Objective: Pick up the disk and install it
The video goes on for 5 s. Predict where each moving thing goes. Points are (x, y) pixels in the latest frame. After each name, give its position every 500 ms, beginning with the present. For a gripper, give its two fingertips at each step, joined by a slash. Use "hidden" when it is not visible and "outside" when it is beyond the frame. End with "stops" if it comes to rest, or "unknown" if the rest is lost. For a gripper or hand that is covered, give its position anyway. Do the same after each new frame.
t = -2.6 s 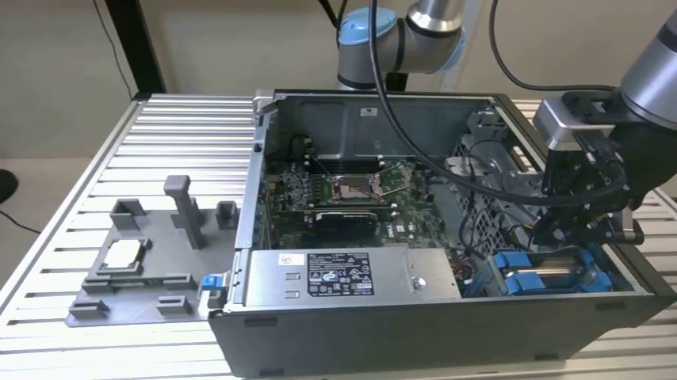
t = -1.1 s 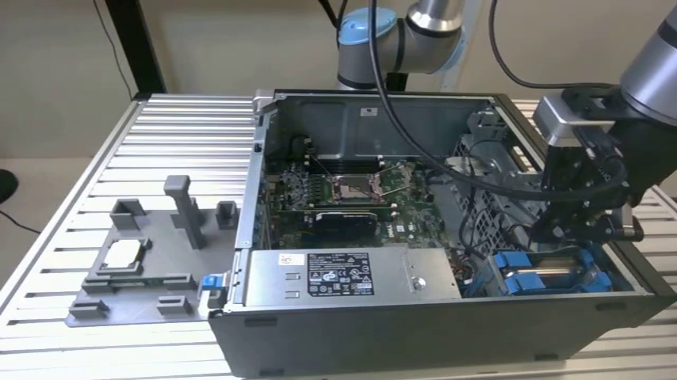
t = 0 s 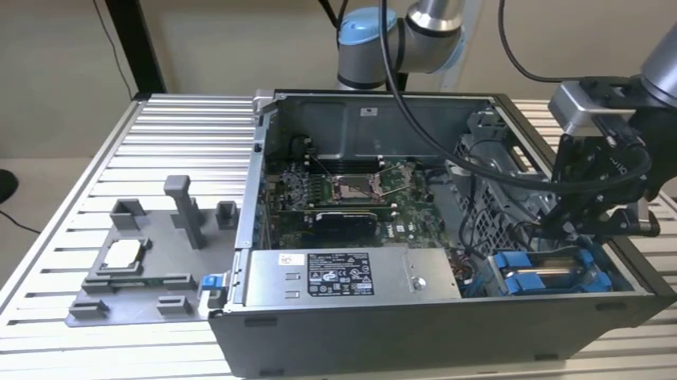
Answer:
gripper: (553, 228)/(553, 228) (559, 229)/(559, 229) (560, 229)/(560, 229) (560, 229)/(560, 229) (560, 229)/(560, 229) (565, 231)/(565, 231) (568, 234)/(568, 234) (568, 236)/(568, 236) (568, 239)/(568, 239) stops

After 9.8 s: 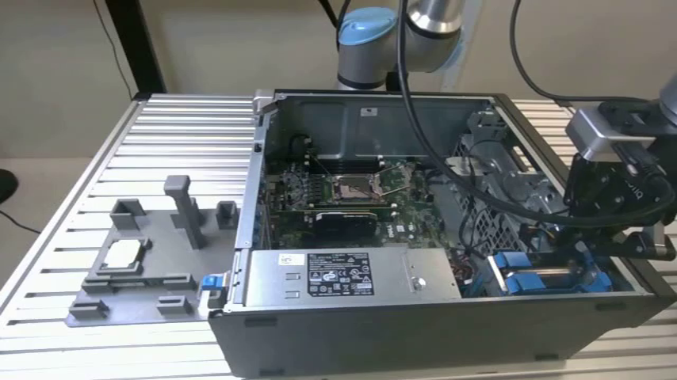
gripper: (565, 246)/(565, 246) (564, 247)/(564, 247) (562, 249)/(562, 249) (561, 250)/(561, 250) (552, 214)/(586, 278) (559, 205)/(595, 270) (567, 198)/(604, 263) (571, 194)/(608, 260) (573, 191)/(610, 256) stops

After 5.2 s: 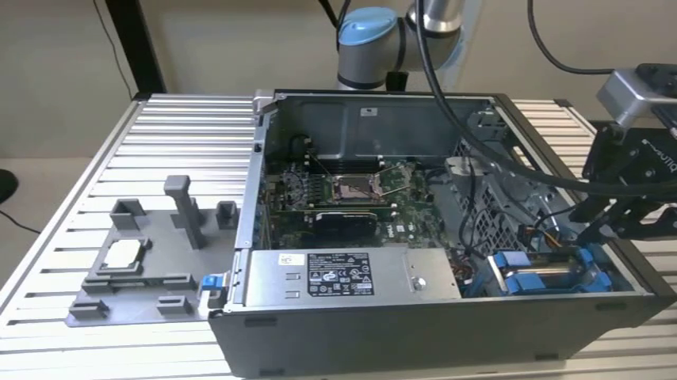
gripper: (578, 189)/(615, 254) (596, 185)/(634, 250) (599, 185)/(636, 251) (599, 188)/(633, 254) (600, 190)/(629, 255) (598, 192)/(624, 256) (596, 193)/(620, 257) (598, 229)/(598, 229) (597, 229)/(597, 229) (579, 230)/(579, 230) (561, 231)/(561, 231)

